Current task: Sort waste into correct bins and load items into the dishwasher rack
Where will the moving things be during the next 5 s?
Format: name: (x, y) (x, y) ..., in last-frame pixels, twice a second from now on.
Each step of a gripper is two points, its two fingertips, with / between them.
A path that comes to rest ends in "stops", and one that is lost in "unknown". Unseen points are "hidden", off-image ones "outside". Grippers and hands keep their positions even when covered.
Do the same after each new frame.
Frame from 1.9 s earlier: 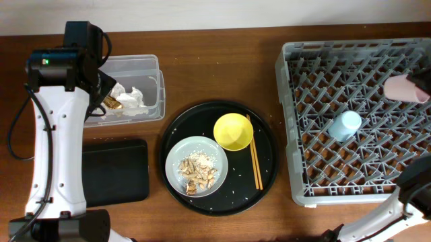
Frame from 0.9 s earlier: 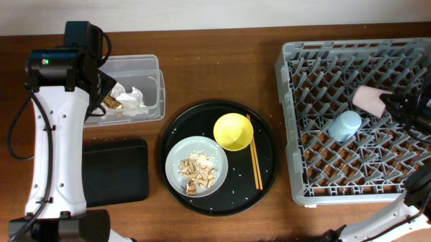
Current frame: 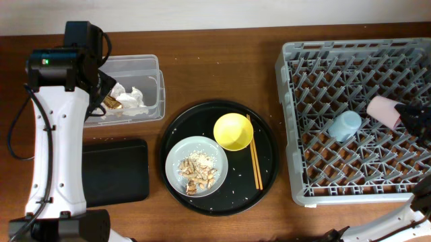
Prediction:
pink cup: (386, 112) (383, 105) (380, 99) (386, 103) (385, 120) stops
yellow bowl: (233, 132) (233, 132) (233, 132) (233, 132) (233, 132) (233, 132) (233, 132) (233, 132) (234, 131) (259, 118) (339, 77)
robot's right gripper: (397, 106)/(397, 106) (379, 95)/(379, 95) (383, 102)/(384, 103) (387, 115)/(388, 117) (405, 122)/(407, 130) (373, 77)/(381, 83) (252, 107)/(259, 106) (209, 126)/(217, 124) (215, 129)/(220, 128) (216, 119)/(216, 119) (309, 50)/(309, 50)

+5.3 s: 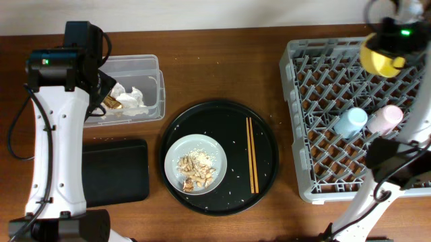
light blue cup: (351, 122) (351, 122) (351, 122) (351, 122) (351, 122) (351, 122) (351, 122) (351, 122) (351, 122) (347, 119) (344, 117)
yellow bowl: (382, 56) (420, 82) (420, 97) (421, 96) (425, 102) (429, 109) (430, 114) (430, 114) (430, 114) (430, 121) (430, 127)
robot's right gripper: (368, 44)/(368, 44) (424, 68)/(424, 68) (430, 84)/(430, 84) outside outside outside outside outside outside outside outside

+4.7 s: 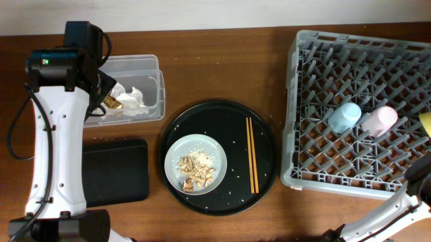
yellow bowl: (430, 126) (430, 127) (430, 127) (430, 127) (430, 127) (430, 126) (430, 120) (429, 116) stops
robot's right gripper: outside outside (312, 64)/(344, 74) (294, 100)/(309, 102) (288, 115)/(298, 117) (289, 121)/(290, 121) (293, 129)/(294, 129) (289, 135)/(293, 134) (285, 127)/(301, 127) (251, 129)/(272, 128) (250, 146)/(266, 147)

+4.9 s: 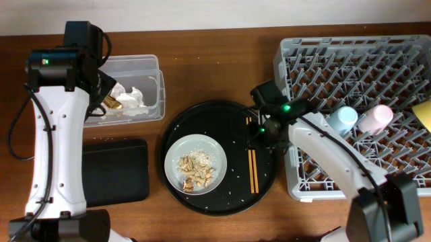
wooden chopstick: (254, 155) (254, 155) (254, 155) (259, 154) (269, 125) (280, 117) (292, 113) (296, 112) stops
robot's right gripper: (249, 144)/(266, 144) (254, 151)/(267, 151) (253, 152)/(265, 152) (258, 151)/(261, 151) (261, 135)/(261, 135) (315, 74)/(316, 74) (298, 89)/(308, 90) (266, 108)/(283, 108) (247, 142)/(258, 141) (249, 152)/(256, 152) (251, 151)/(252, 151)

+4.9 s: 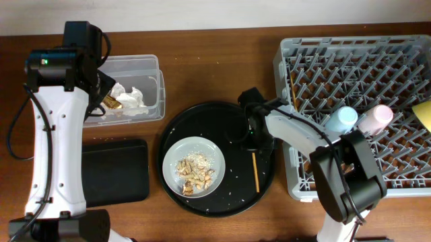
wooden chopstick: (254, 155) (257, 127) (308, 97) (298, 114) hidden hidden hidden hidden hidden (297, 116) (297, 116)
robot's left gripper: (70, 124)/(95, 92) (70, 124)/(95, 92) (70, 124)/(95, 92) (70, 124)/(95, 92) (70, 125)/(95, 92) (70, 125)/(95, 92) (70, 124)/(95, 92) (78, 124)/(102, 92) (93, 134)/(119, 103) (123, 129)/(159, 109) (186, 125)/(221, 120)
robot's right gripper: (252, 151)/(253, 151) (256, 119)/(256, 119) (305, 91)/(307, 91) (288, 104)/(301, 105) (218, 132)/(247, 120) (205, 137)/(234, 121) (201, 140)/(229, 124) (201, 140)/(229, 124) (201, 139)/(229, 124) (265, 102)/(298, 100) (329, 92)/(362, 103)

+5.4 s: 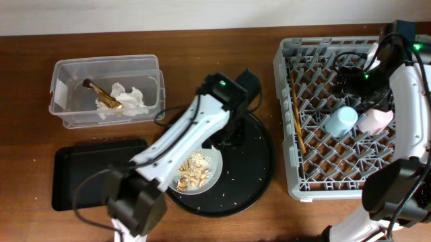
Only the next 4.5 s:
grey plate with food scraps: (191, 164) (191, 164) (191, 164) (190, 164) (185, 163) (171, 157) (153, 151) (140, 149) (131, 151) (122, 154)
robot's left gripper: (212, 146)/(232, 146) (212, 153)/(233, 151) (217, 157)/(228, 156) (220, 157)/(220, 157) (214, 159)/(214, 159) (206, 154)/(206, 154) (183, 138)/(183, 138) (169, 133)/(169, 133) (161, 130)/(161, 130) (152, 135)/(152, 135)

